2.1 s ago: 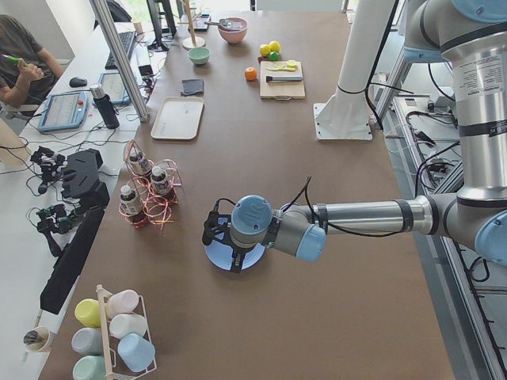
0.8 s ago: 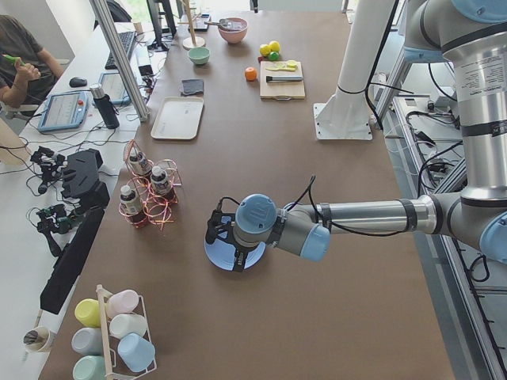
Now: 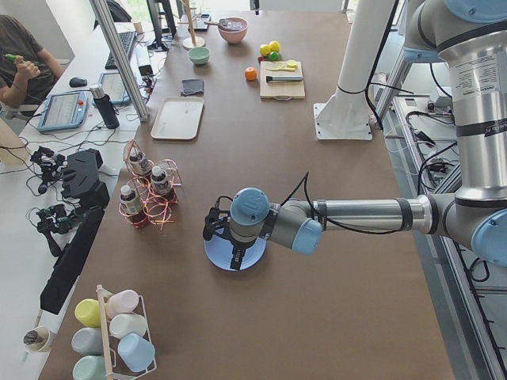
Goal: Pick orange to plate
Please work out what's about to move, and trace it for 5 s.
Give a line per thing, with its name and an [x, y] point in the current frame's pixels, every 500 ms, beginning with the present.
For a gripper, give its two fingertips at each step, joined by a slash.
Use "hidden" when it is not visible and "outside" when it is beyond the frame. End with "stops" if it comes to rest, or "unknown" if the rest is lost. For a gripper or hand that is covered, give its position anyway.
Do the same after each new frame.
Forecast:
blue plate: [234, 242] [234, 242] [234, 242] [234, 242] [234, 242] [234, 242] [234, 242] [234, 242] [234, 242] [234, 242] [233, 217]
robot's left gripper: [236, 262]/[243, 236] [244, 261]/[250, 236] [250, 269]/[258, 244] [251, 266]/[257, 242] [250, 268]/[257, 242] [240, 285]/[247, 259] [226, 293]/[232, 267] [226, 286]/[231, 264] [229, 281]/[234, 259] [232, 278]/[236, 261] [234, 266]/[234, 265]

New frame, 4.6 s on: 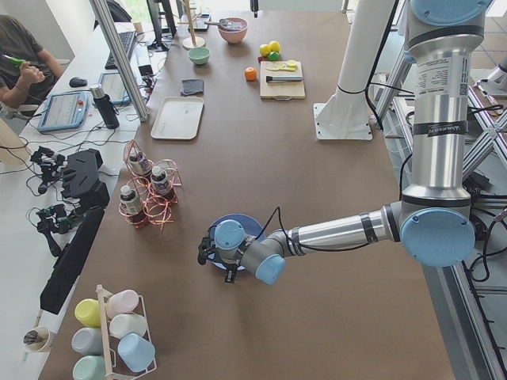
blue plate: [234, 242] [232, 214] [231, 186] [243, 152] [254, 122] [258, 120] [262, 118] stops
orange: [250, 74] [250, 74] [250, 74] [250, 74] [250, 74] [250, 74] [250, 74] [250, 74] [250, 74] [256, 83] [263, 97]
robot's left gripper: [232, 278]/[236, 261] [233, 264]/[234, 263] [230, 212]/[230, 210] [249, 163]/[249, 162] [264, 139]/[264, 138] [269, 135]/[269, 134] [270, 135]/[270, 134] [271, 134]/[270, 133] [272, 137]/[270, 127] [269, 140]/[265, 125] [255, 165]/[254, 148]
robot's right gripper: [256, 15]/[253, 10] [255, 15]/[252, 9] [250, 22]/[249, 17] [248, 40]/[248, 34] [252, 60]/[251, 53] [253, 69]/[252, 62] [252, 76]/[251, 68] [251, 77]/[250, 68] [250, 77]/[250, 70] [250, 85]/[250, 79] [263, 105]/[264, 98]

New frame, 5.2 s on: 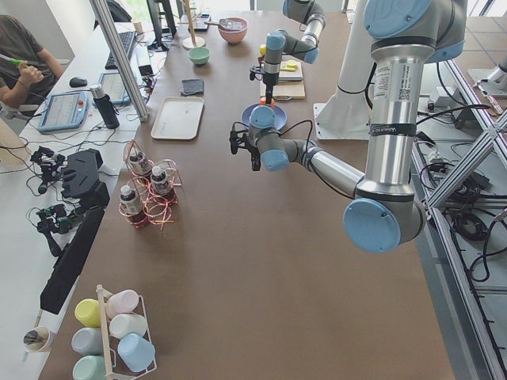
orange: [267, 103] [266, 110] [265, 117] stops
robot's left gripper: [253, 171]/[253, 154] [253, 172]/[253, 154] [253, 173]/[252, 155] [252, 172]/[251, 153] [245, 184]/[245, 164] [229, 228]/[234, 204] [229, 256]/[235, 229] [233, 268]/[238, 240] [231, 267]/[237, 240] [228, 263]/[234, 235] [230, 267]/[235, 239]
robot's right gripper: [267, 112]/[267, 105] [267, 118]/[267, 110] [266, 121]/[266, 113] [262, 118]/[263, 108] [248, 79]/[250, 71] [246, 35]/[244, 27] [253, 11]/[249, 4] [254, 7]/[251, 0] stops

